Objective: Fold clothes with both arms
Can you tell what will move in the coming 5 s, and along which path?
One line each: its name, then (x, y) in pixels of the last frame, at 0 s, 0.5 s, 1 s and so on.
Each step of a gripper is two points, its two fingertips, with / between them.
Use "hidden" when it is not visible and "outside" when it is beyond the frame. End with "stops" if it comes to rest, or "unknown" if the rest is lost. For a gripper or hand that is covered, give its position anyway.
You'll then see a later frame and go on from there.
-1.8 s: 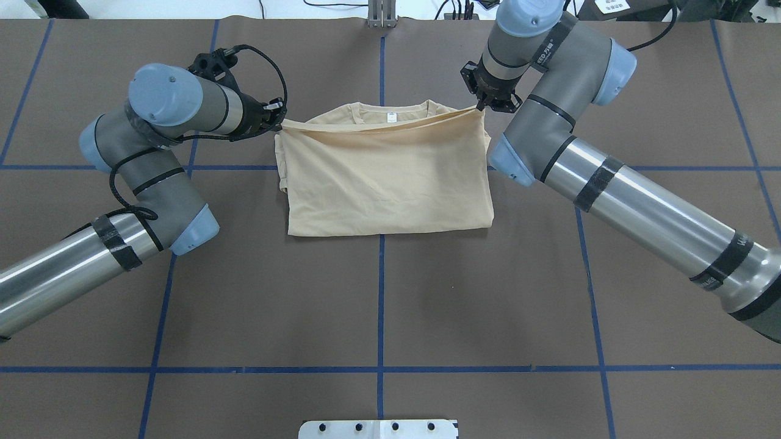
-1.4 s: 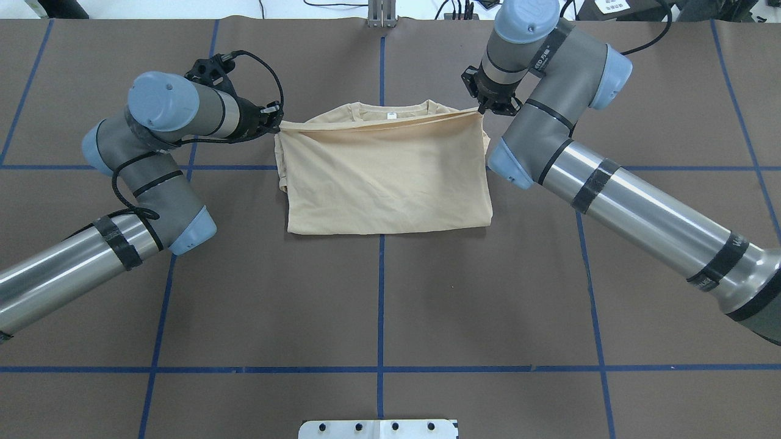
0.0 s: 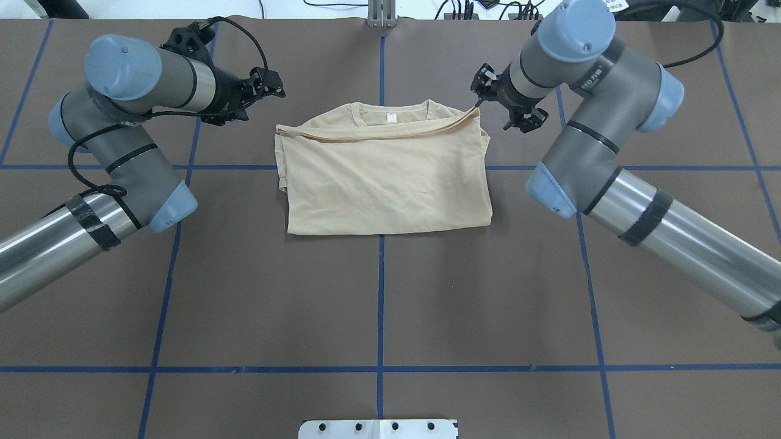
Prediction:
cream T-shirt: (386, 172) (386, 172) (386, 172) (386, 172) (386, 173) (395, 179) (415, 220) (422, 267) stops
robot's left gripper: (249, 115)/(283, 94) (242, 115)/(276, 94) (243, 113)/(278, 91) (244, 112)/(278, 90) (244, 113)/(279, 91) (246, 112)/(281, 90) (258, 109)/(293, 86) (265, 147)/(300, 121) (274, 238)/(310, 219) (288, 251)/(319, 236) (294, 249)/(315, 239)
robot's right gripper: (479, 109)/(504, 129) (477, 154)/(500, 183) (478, 190)/(498, 218) (476, 207)/(496, 234) (479, 217)/(487, 228) (495, 231)/(495, 232) (473, 332)/(474, 333) (454, 358)/(468, 375) (473, 276)/(503, 322) (485, 238)/(513, 284) (487, 235)/(515, 280)

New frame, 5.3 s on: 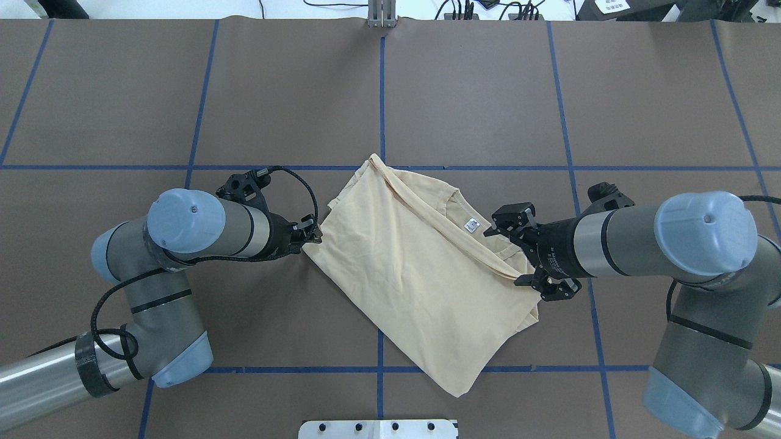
cream T-shirt: (422, 267) (422, 267) (406, 250) (387, 231) (378, 218) stops
robot's left gripper: (299, 248)/(319, 238) (302, 245)/(315, 239) (300, 211)/(301, 211) (314, 137)/(314, 137) (314, 112)/(326, 107) (301, 112)/(329, 101) stops
robot's right gripper: (488, 234)/(516, 278) (487, 234)/(516, 279) (487, 232)/(515, 276) (482, 210)/(508, 254) (461, 209)/(486, 251) (432, 244)/(459, 283) (432, 273)/(462, 310) (433, 280)/(457, 310) (432, 283)/(455, 312) (431, 283)/(453, 312) (437, 294)/(441, 300)

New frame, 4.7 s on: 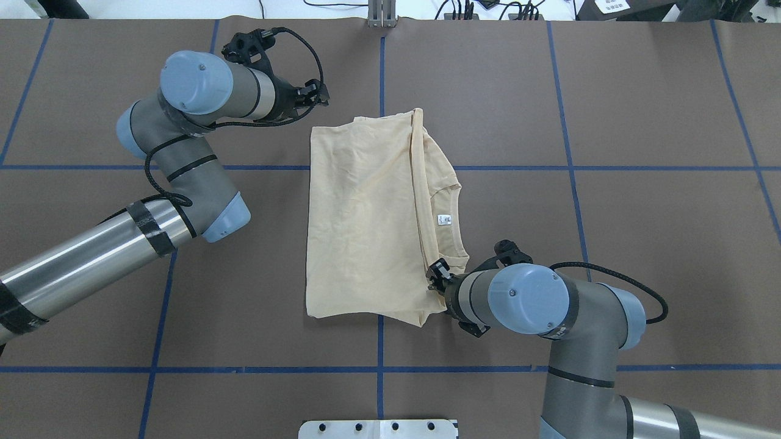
cream T-shirt: (378, 218) (378, 218) (378, 218) (380, 220) (381, 224) (381, 224) (381, 224) (381, 225) (382, 229) (387, 250) (389, 250)
robot's left gripper: (298, 113)/(326, 102) (298, 112)/(325, 101) (280, 127)/(306, 115) (269, 194)/(293, 175) (288, 292)/(309, 270) (303, 322)/(322, 301) (308, 332)/(323, 316) (311, 332)/(323, 319) (320, 324)/(320, 324) (314, 334)/(314, 333) (311, 325)/(311, 325)
robot's right gripper: (433, 287)/(448, 308) (437, 295)/(438, 297) (437, 293)/(438, 294) (442, 297)/(443, 299) (444, 303)/(445, 305) (444, 303)/(445, 305) (444, 303)/(445, 305) (444, 304)/(445, 305) (443, 305)/(444, 307) (454, 328)/(455, 330) (460, 303)/(461, 305)

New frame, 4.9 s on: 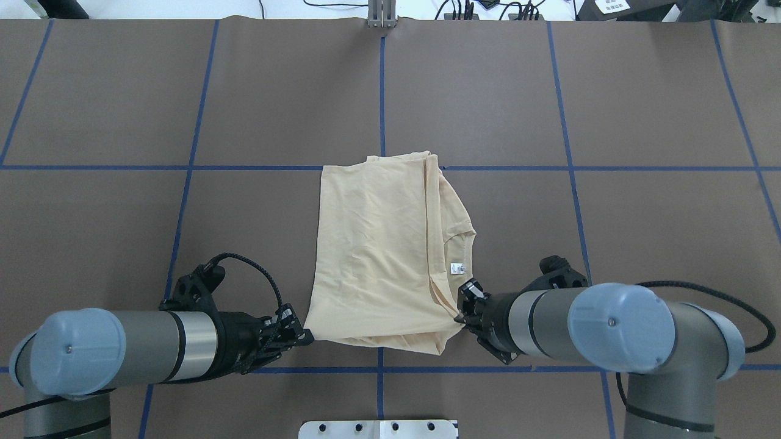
cream T-shirt: (389, 255) (390, 233) (390, 216) (389, 208) (388, 201) (387, 198) stops
robot's left gripper: (311, 337)/(311, 336) (321, 248)/(321, 247) (312, 184)/(312, 184) (314, 163)/(314, 163) (318, 157)/(319, 156) (290, 128)/(306, 114) (265, 118)/(285, 105) (171, 101)/(194, 99) (22, 89)/(46, 97) outside outside
robot's right gripper: (459, 321)/(460, 323) (449, 229)/(450, 231) (444, 181)/(445, 183) (437, 164)/(438, 166) (436, 151)/(437, 154) (434, 105)/(450, 130) (458, 82)/(485, 115) (576, 81)/(614, 100) (722, 96)/(765, 106) outside outside

